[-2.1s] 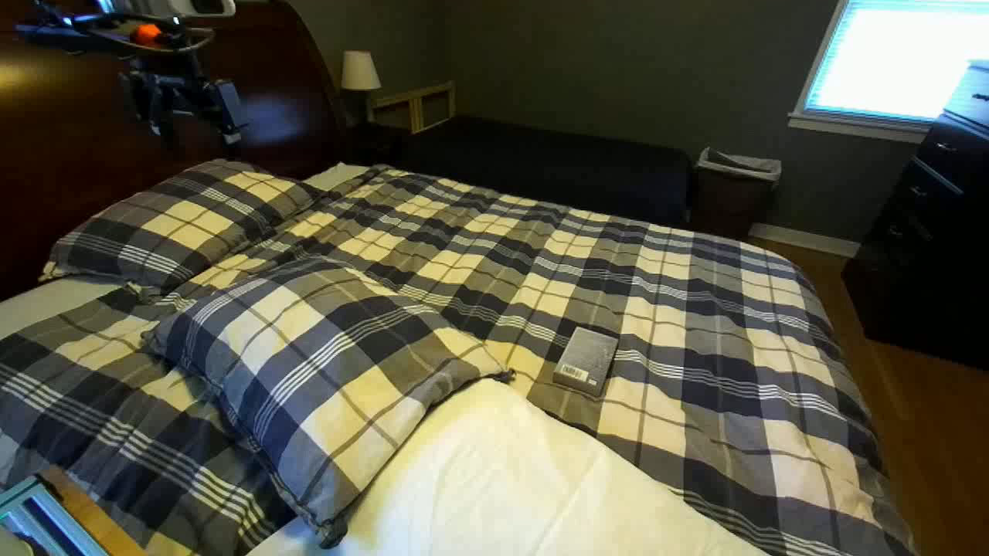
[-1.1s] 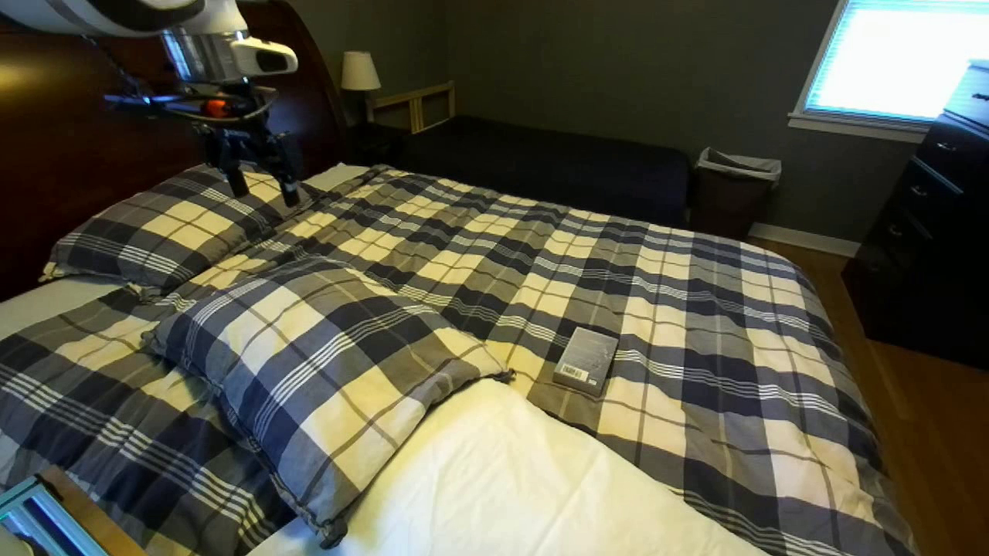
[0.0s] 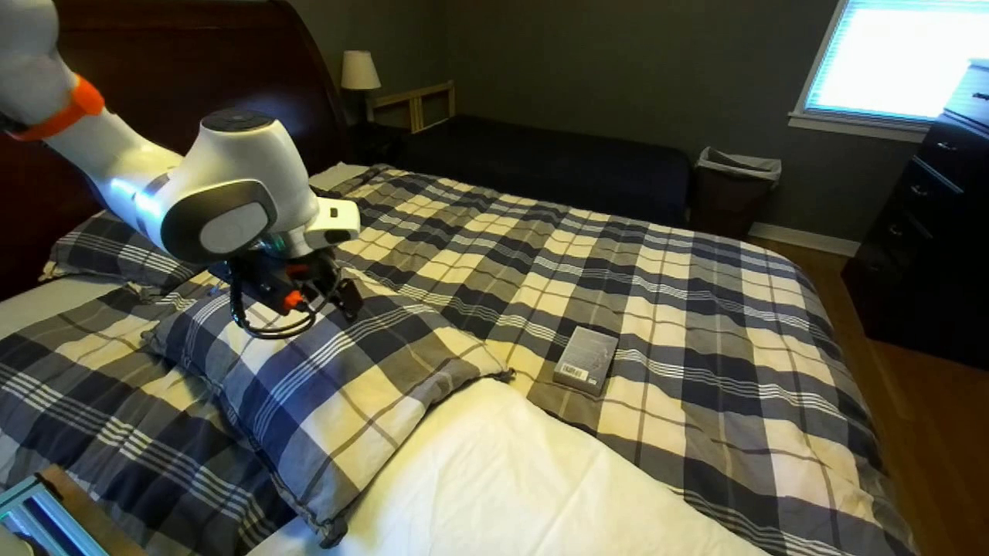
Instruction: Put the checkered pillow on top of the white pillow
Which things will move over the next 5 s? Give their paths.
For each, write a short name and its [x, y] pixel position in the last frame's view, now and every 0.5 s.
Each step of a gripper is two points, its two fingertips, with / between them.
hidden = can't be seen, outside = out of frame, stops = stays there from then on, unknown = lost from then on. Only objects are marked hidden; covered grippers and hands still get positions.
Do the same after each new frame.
checkered pillow: [321, 378] [321, 378] [321, 380] [321, 381] [321, 380] [321, 376] [320, 367] [318, 354] [325, 339] [337, 321] [344, 316]
gripper: [352, 318]/[314, 299] [346, 339]/[312, 315] [352, 359]/[318, 334] [353, 369]/[331, 353] [342, 357]/[339, 355] [340, 350]/[338, 349] [325, 320]/[323, 319] [311, 290]/[309, 289] [307, 261]/[305, 261] [309, 224]/[306, 224] [310, 223]/[307, 223]

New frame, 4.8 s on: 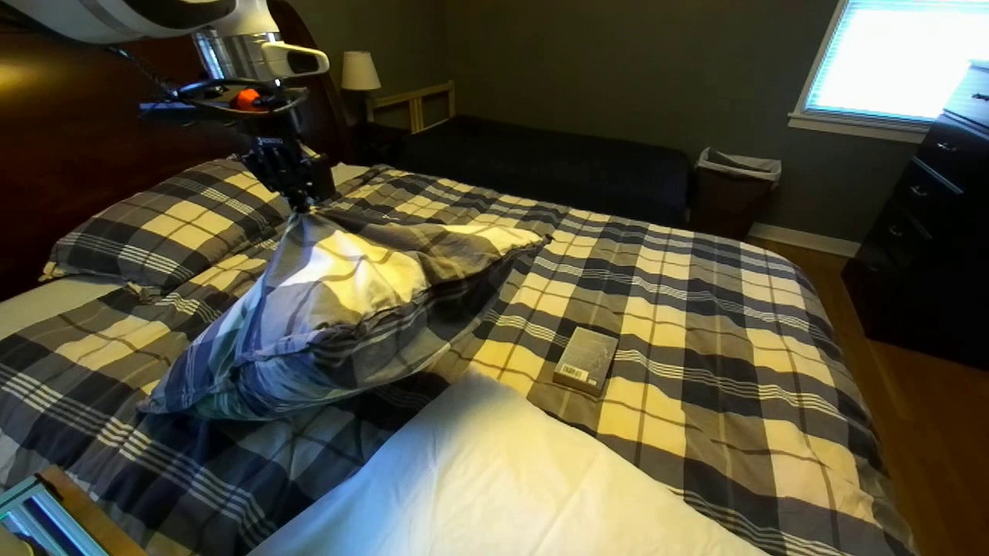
checkered pillow: [343, 314] [346, 321] [380, 319] [416, 317] [448, 338] [478, 379] [500, 414] [498, 461] [489, 485] stops
gripper: [310, 219]/[307, 219] [316, 229]/[314, 229] [336, 211]/[334, 211] [357, 182]/[354, 183] [396, 194]/[393, 195] [430, 224]/[427, 225] [445, 251]/[441, 251] [475, 285]/[469, 285] [535, 244]/[477, 246] [526, 227]/[448, 224] [450, 185]/[395, 185]

